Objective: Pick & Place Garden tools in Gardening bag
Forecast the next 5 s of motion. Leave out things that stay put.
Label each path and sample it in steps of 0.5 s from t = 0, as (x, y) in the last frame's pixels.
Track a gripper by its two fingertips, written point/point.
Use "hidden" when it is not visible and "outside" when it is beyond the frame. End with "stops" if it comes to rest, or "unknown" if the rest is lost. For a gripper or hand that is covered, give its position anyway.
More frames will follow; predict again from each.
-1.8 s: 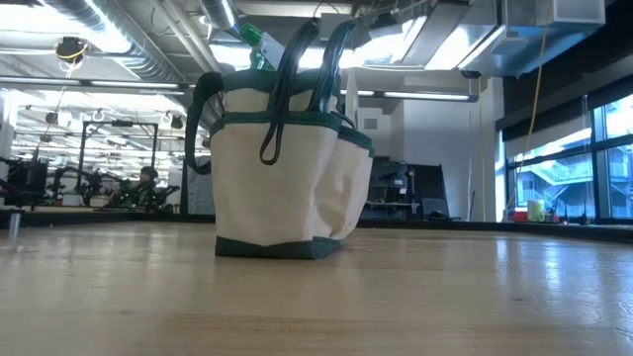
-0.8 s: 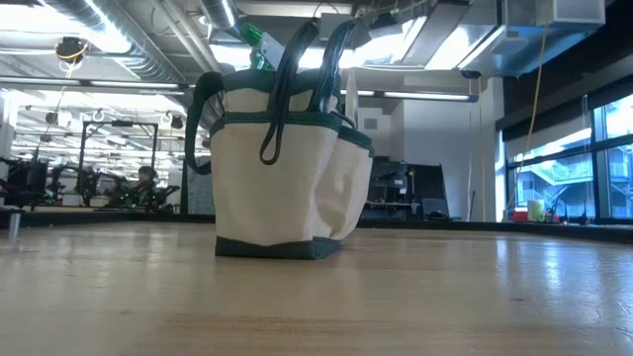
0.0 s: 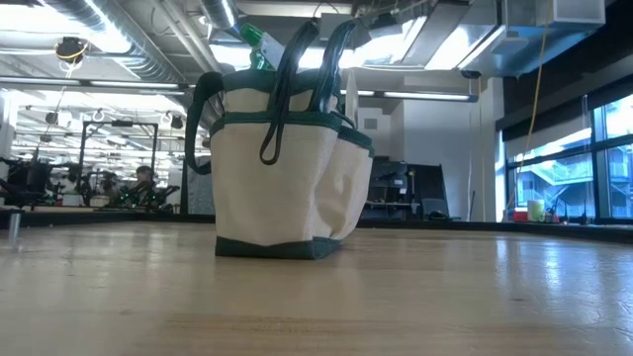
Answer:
wooden-handled garden tool: hidden hidden hidden hidden hidden hidden hidden hidden (405, 19) (447, 20) (468, 14)
robot's right gripper: outside outside outside outside outside outside outside outside (377, 18)/(384, 24) outside outside

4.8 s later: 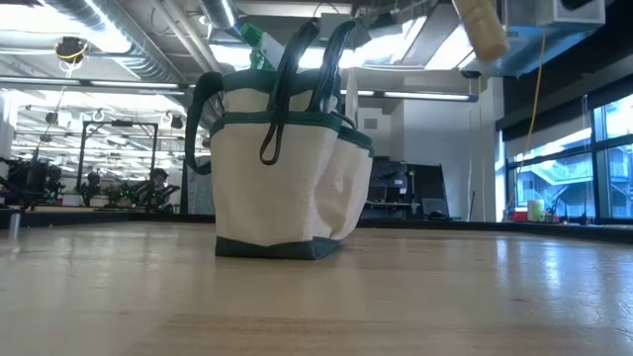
wooden-handled garden tool: (477, 12) (455, 17) (434, 22) (412, 28) (344, 59) (345, 64) (353, 61) (363, 65) (363, 79) (365, 87) (367, 91)
robot's right gripper: outside outside outside outside/(397, 11) (328, 49)/(332, 57) (329, 64)/(333, 72) (339, 61)/(343, 69) (350, 65)/(355, 73) (354, 93)/(359, 100) (343, 108)/(348, 114) (351, 119)/(356, 125)

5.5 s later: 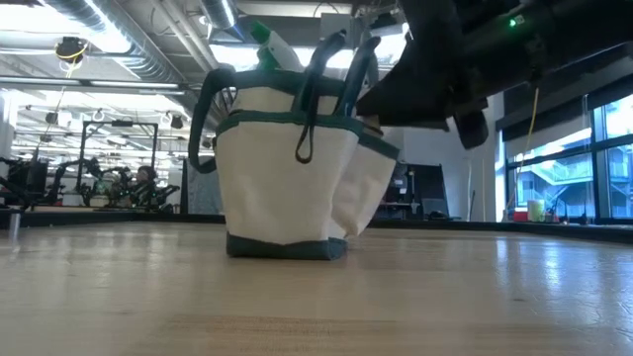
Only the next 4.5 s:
wooden-handled garden tool: (370, 95) (367, 96) (361, 97) (359, 113) (357, 113) (358, 115) (360, 124) hidden (345, 127) (346, 121)
canvas gardening bag with green trim: (299, 164) (298, 164) (295, 164) (291, 165) (292, 165) (292, 165) (292, 165) (282, 164) stops
robot's right gripper: (356, 114)/(362, 120) (363, 110)/(369, 115) (340, 108)/(346, 115) (336, 123)/(343, 131) (329, 109)/(347, 130) (340, 111)/(345, 117) (343, 130)/(349, 138) (319, 127)/(327, 136) (306, 111)/(332, 136) (320, 91)/(343, 117)

